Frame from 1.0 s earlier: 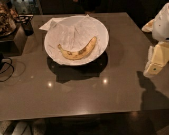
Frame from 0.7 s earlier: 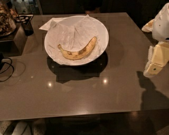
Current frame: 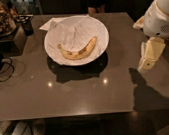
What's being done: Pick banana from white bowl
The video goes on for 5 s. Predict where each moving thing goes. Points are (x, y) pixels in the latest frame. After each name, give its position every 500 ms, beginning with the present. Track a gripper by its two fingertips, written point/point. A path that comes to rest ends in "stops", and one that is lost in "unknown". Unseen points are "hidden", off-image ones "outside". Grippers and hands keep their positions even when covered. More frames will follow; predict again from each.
robot gripper: (142, 71)/(134, 27) (135, 64)/(126, 21) (127, 58)/(117, 16) (121, 53)/(110, 12) (112, 51)/(101, 14) (104, 49)/(92, 17) (99, 48)/(87, 20) (95, 48)/(83, 24) (91, 50)/(81, 31) (88, 54)/(79, 37) (86, 57)/(78, 42)

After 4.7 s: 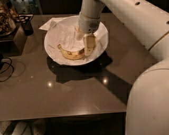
spotted yellow banana: (79, 52) (79, 52) (79, 52) (79, 52) (79, 52) (79, 52) (79, 50) (78, 45) (76, 43) (73, 40) (63, 37)
robot gripper: (87, 56)/(78, 39) (85, 58)/(77, 43) (84, 59)/(77, 46) (84, 59)/(78, 49) (83, 59)/(78, 51) (83, 59)/(79, 52) (83, 57)/(79, 49) (81, 53)/(78, 45) (79, 51)/(76, 43) (76, 49)/(72, 40) (69, 46)/(64, 37)

